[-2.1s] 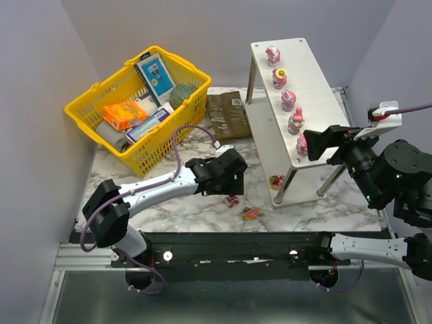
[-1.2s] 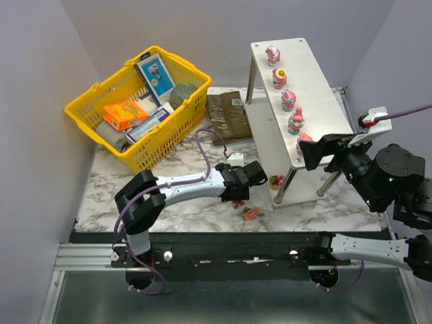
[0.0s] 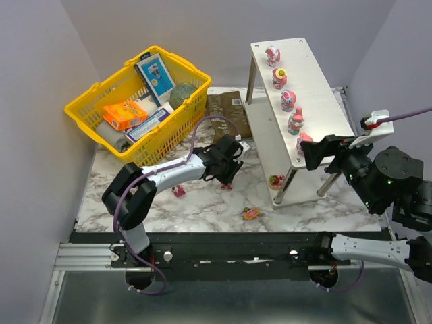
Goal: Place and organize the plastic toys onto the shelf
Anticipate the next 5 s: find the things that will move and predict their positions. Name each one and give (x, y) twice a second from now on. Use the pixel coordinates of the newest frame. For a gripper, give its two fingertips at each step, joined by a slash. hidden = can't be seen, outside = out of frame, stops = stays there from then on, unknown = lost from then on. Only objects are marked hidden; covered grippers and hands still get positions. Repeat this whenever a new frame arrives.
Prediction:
red and white toy figurine: (226, 184) (227, 185) (227, 185) (227, 185) (230, 182) (248, 169) (264, 158) (266, 160) stops
robot's left gripper: (226, 177)/(231, 182) (219, 171)/(237, 179) (220, 178)/(235, 180) (221, 178)/(234, 180) (224, 176)/(233, 178) (241, 155)/(249, 159) (262, 150)/(268, 156) (266, 152)/(271, 158) (269, 151)/(273, 159) (272, 155)/(276, 166) (270, 153)/(276, 170)

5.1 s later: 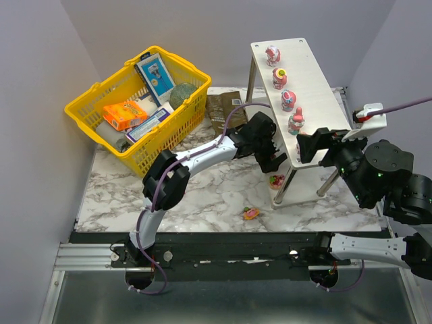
orange and pink toy figurine: (250, 213) (250, 213) (250, 213) (250, 213) (250, 213) (250, 213) (250, 213) (250, 213) hidden hidden (227, 186)
robot's left gripper: (270, 152)/(277, 169) (265, 155)/(273, 172) (265, 155)/(271, 168) (261, 153)/(269, 171) (251, 152)/(261, 169) (239, 162)/(251, 179) (236, 202)/(244, 217) (244, 206)/(253, 222) (248, 204)/(254, 212) (236, 194)/(244, 199) (223, 178)/(231, 179)
robot's right gripper: (300, 134)/(330, 130) (300, 134)/(331, 130) (300, 134)/(331, 130) (301, 134)/(332, 130) (303, 134)/(334, 131) (303, 134)/(333, 131) (305, 133)/(335, 131) (307, 133)/(336, 131) stops

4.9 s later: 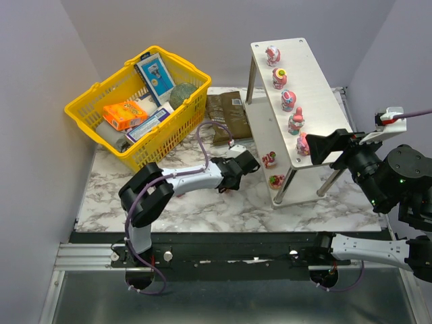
orange and pink toy figurine: (227, 188) (229, 182) (227, 182) (227, 182) hidden (221, 182) (220, 180) (219, 178) stops
robot's left gripper: (224, 182)/(232, 184) (221, 176)/(235, 179) (221, 161)/(239, 173) (230, 171)/(237, 187) (224, 173)/(232, 187) (225, 174)/(232, 183) (219, 173)/(230, 180) (216, 166)/(231, 175) (215, 171)/(230, 181) (212, 173)/(226, 184) (213, 171)/(225, 179)

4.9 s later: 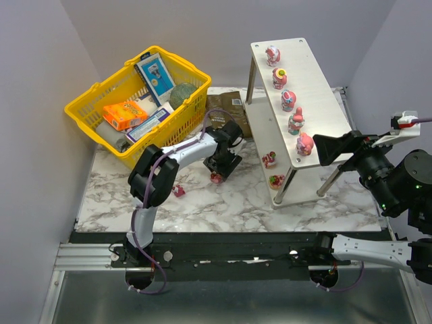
orange and pink toy figurine: (217, 178) (218, 175) (218, 173) (219, 168) hidden hidden hidden hidden (269, 136) stops
robot's left gripper: (213, 172)/(225, 180) (216, 175)/(225, 180) (217, 174)/(225, 179) (219, 160)/(228, 165) (234, 137)/(243, 141) (250, 128)/(259, 133) (261, 131)/(268, 137) (262, 132)/(269, 138) (262, 132)/(270, 140) (260, 131)/(272, 142) (257, 133)/(272, 146)

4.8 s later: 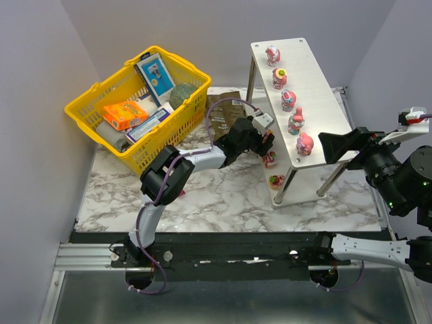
robot's left gripper: (259, 133)/(272, 144) (256, 132)/(271, 145) (248, 128)/(264, 139) (244, 134)/(259, 143) (243, 136)/(255, 141) (245, 137)/(257, 142) (247, 137)/(258, 143) (248, 139)/(260, 144) (249, 140)/(262, 145) (245, 140)/(258, 146) (241, 151)/(256, 159)

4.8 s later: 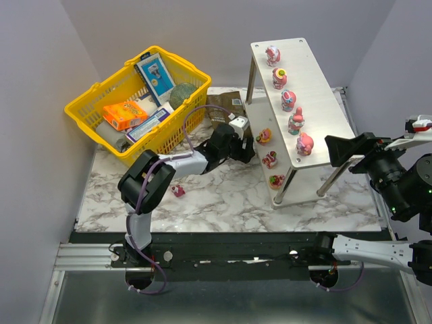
robot's left gripper: (240, 146)/(254, 153) (249, 155)/(263, 165) (250, 153)/(264, 163) (252, 154)/(265, 164) (254, 154)/(264, 161) (253, 154)/(264, 161) (240, 153)/(256, 161) (199, 169)/(221, 168) (165, 203)/(186, 191) (168, 194)/(182, 181) (172, 193)/(181, 183)
robot's right gripper: (329, 135)/(356, 136) (328, 134)/(356, 135) (328, 134)/(355, 135) (328, 135)/(356, 135) (328, 135)/(356, 135) (328, 135)/(356, 135) (328, 134)/(356, 135) (324, 132)/(352, 132) (315, 133)/(343, 130) stops

